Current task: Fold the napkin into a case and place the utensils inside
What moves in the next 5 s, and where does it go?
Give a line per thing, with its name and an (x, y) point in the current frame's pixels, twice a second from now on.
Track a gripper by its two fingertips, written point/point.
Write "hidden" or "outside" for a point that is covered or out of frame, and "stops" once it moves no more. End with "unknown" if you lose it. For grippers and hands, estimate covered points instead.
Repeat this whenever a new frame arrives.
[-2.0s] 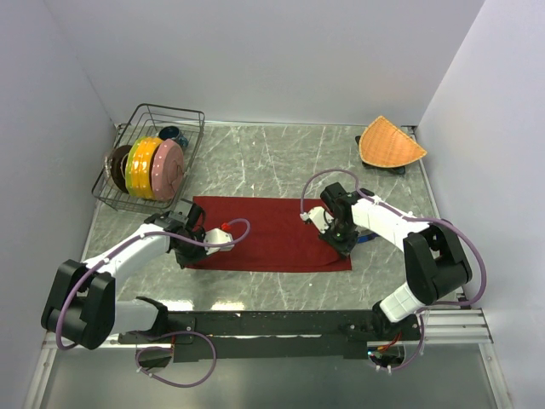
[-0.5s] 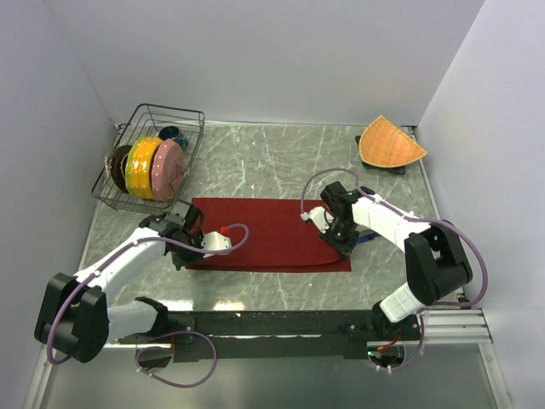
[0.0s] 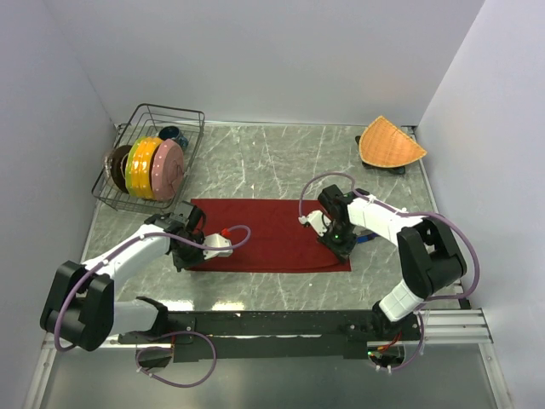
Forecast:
robot's left gripper: (190, 267)/(190, 267) (190, 267)/(190, 267) (193, 231)/(200, 256) (213, 156)/(235, 178) (229, 178)/(249, 199) (251, 177)/(268, 197) (262, 184)/(275, 206) (249, 161)/(266, 182) (202, 201)/(219, 202) (176, 239)/(199, 231) (181, 243)/(198, 236)
robot's right gripper: (342, 262)/(342, 262) (344, 266)/(344, 266) (330, 245)/(341, 232) (297, 156)/(318, 149) (272, 196)/(287, 204) (271, 197)/(285, 208) (275, 200)/(286, 213) (275, 197)/(288, 210) (293, 201)/(309, 206) (316, 220)/(334, 225) (322, 222)/(340, 227)

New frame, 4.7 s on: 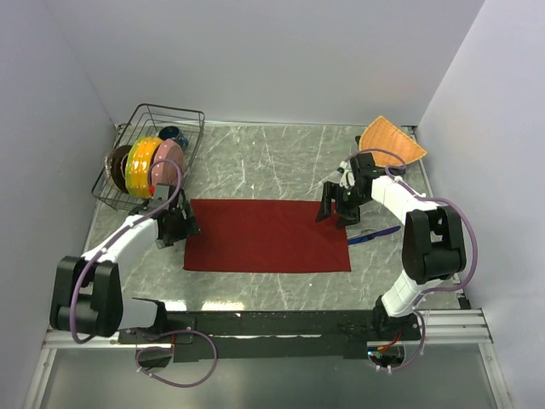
robot's left gripper: (174, 243)/(196, 234) (183, 243)/(198, 237) (191, 237)/(191, 237) (185, 228)/(185, 228) (209, 212)/(209, 212) (186, 230)/(199, 227) (175, 235)/(195, 229) (173, 234)/(195, 226) (172, 234)/(193, 225) (172, 234)/(194, 225) (173, 237)/(196, 230)
robot's right gripper: (317, 221)/(335, 225) (325, 224)/(344, 229) (333, 229)/(353, 234) (331, 229)/(352, 234) (331, 231)/(344, 235) (335, 234)/(341, 235) (335, 250)/(345, 252) (334, 258)/(339, 259) (333, 259)/(339, 260) (338, 255)/(338, 255) (339, 258)/(345, 259)

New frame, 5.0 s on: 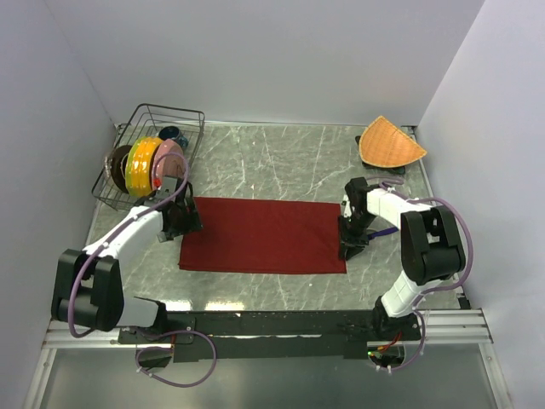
dark red cloth napkin: (262, 237) (263, 237) (264, 237) (266, 237) (275, 236) (284, 236) (288, 238) (285, 237) (281, 243) (279, 245) (269, 230)
robot's left gripper: (173, 238)/(196, 230) (180, 242)/(198, 237) (184, 242)/(196, 240) (194, 240)/(194, 240) (222, 224)/(222, 224) (276, 230)/(276, 230) (299, 236)/(299, 236) (244, 206)/(261, 204) (220, 219)/(236, 220) (242, 231)/(243, 232) (233, 180)/(242, 188)
robot's right gripper: (339, 258)/(346, 259) (335, 250)/(352, 252) (338, 254)/(346, 255) (337, 255)/(337, 255) (326, 255)/(326, 255) (328, 254)/(328, 254) (328, 255)/(328, 255) (321, 257)/(321, 257) (287, 261)/(303, 262) (313, 233)/(334, 237) (317, 223)/(337, 229)

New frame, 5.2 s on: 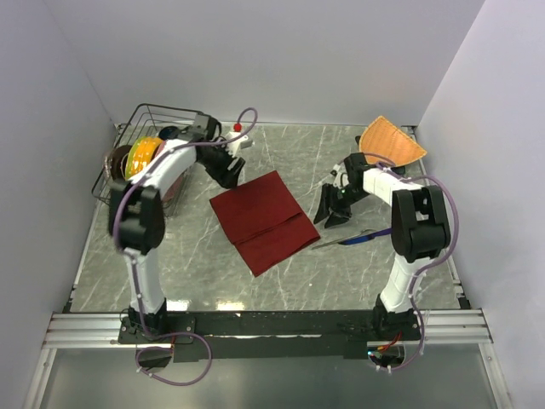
dark red cloth napkin: (264, 222) (263, 228) (260, 235) (260, 235) (260, 235) (260, 235) (260, 236) stops
robot's left gripper: (227, 176)/(237, 188) (224, 199)/(231, 210) (236, 222)/(239, 236) (248, 226)/(248, 242) (248, 236)/(248, 243) (249, 233)/(249, 239) (250, 236)/(250, 236) (254, 240)/(254, 240) (250, 258)/(250, 258) (251, 260)/(251, 260) (249, 245)/(252, 264)
robot's right gripper: (314, 223)/(324, 226) (305, 242)/(305, 242) (302, 253)/(305, 254) (306, 242)/(316, 245) (309, 240)/(319, 243) (309, 240)/(319, 243) (309, 239)/(319, 243) (309, 239)/(319, 243) (309, 239)/(318, 243) (307, 239)/(316, 243) (300, 218)/(315, 224)

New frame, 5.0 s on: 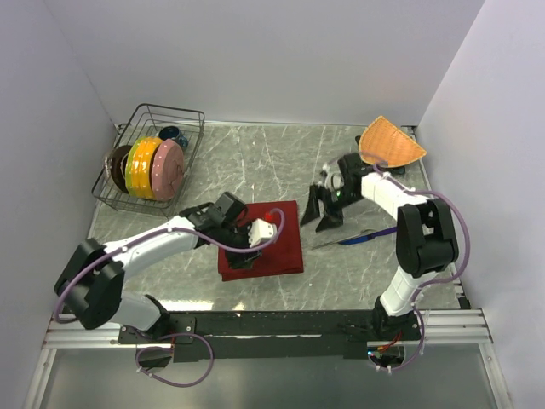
robot's left gripper: (249, 249)/(251, 266) (228, 155)/(252, 175) (224, 192)/(241, 213) (232, 185)/(244, 207) (222, 191)/(233, 213) (221, 193)/(233, 215) (220, 194)/(233, 216) (217, 193)/(232, 216) (213, 228)/(218, 248) (211, 253)/(212, 273) (210, 256)/(210, 277)
robot's right gripper: (301, 224)/(316, 230) (283, 141)/(296, 140) (255, 189)/(266, 202) (259, 194)/(268, 210) (265, 195)/(274, 210) (274, 225)/(284, 238) (272, 252)/(285, 265) (279, 254)/(293, 264) (288, 247)/(294, 247) (292, 265)/(297, 264) (296, 268)/(301, 268)

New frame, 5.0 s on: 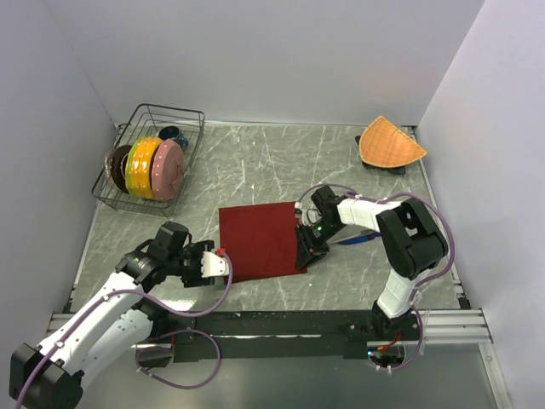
robot's left gripper: (210, 256)/(210, 277) (213, 265)/(212, 280) (222, 266)/(220, 279) (225, 271)/(222, 280) (225, 272)/(225, 272) (245, 235)/(245, 235) (266, 213)/(266, 213) (274, 207)/(274, 207) (277, 205)/(277, 205) (282, 207)/(282, 207) (270, 173)/(274, 185)
robot's right gripper: (296, 268)/(301, 268) (292, 251)/(297, 250) (296, 245)/(301, 246) (298, 241)/(304, 242) (299, 240)/(305, 241) (302, 238)/(308, 240) (312, 231)/(318, 233) (313, 232)/(319, 235) (312, 232)/(317, 235) (312, 233)/(317, 235) (305, 228)/(310, 231)

